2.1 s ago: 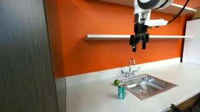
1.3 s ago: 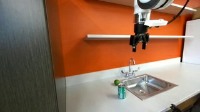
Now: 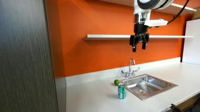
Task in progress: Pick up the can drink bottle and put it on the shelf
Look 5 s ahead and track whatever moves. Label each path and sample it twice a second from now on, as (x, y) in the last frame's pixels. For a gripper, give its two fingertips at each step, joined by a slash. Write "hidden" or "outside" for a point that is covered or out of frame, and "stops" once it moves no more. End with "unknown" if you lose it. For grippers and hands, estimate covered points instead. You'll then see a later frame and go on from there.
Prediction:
gripper: (143, 49)/(135, 52) (143, 49)/(135, 52) (141, 55)/(133, 58) (139, 64)/(130, 66) (138, 71)/(128, 74) (133, 79)/(124, 82) (134, 85)/(124, 89) (134, 92)/(124, 95) (130, 92)/(120, 96) (130, 90)/(121, 93) (129, 88)/(119, 91)

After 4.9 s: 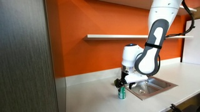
green soda can: (122, 91) (122, 91) (122, 91) (122, 91) (122, 91) (122, 92) (122, 93) (122, 91) (124, 77) (124, 64) (121, 51)
gripper: (129, 89)/(119, 91) (128, 87)/(119, 89) (127, 86)/(118, 89) (127, 87)/(117, 90) (125, 89)/(118, 91) (125, 89)/(118, 90) (124, 91)/(117, 91) (125, 90)/(118, 91) (127, 75)/(120, 77) (127, 62)/(120, 63) (125, 47)/(118, 48)

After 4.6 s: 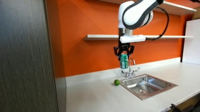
green soda can: (124, 61) (121, 48) (117, 35) (114, 29) (111, 27) (108, 25) (107, 27) (107, 28) stops
gripper: (127, 59)/(120, 60) (124, 45)/(117, 46) (121, 32)/(114, 33) (116, 23)/(109, 23) (112, 20)/(106, 20) (110, 22)/(104, 23) (110, 26)/(105, 26) (110, 27)/(104, 28) (109, 28)/(104, 29) stops

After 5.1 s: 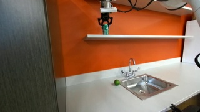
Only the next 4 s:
gripper: (108, 29)/(103, 29) (109, 29)/(103, 29) (111, 29)/(103, 30) (111, 29)/(102, 30) (111, 28)/(103, 29) (113, 28)/(104, 29) (117, 28)/(108, 29) (125, 31)/(114, 33) (133, 43)/(122, 45)

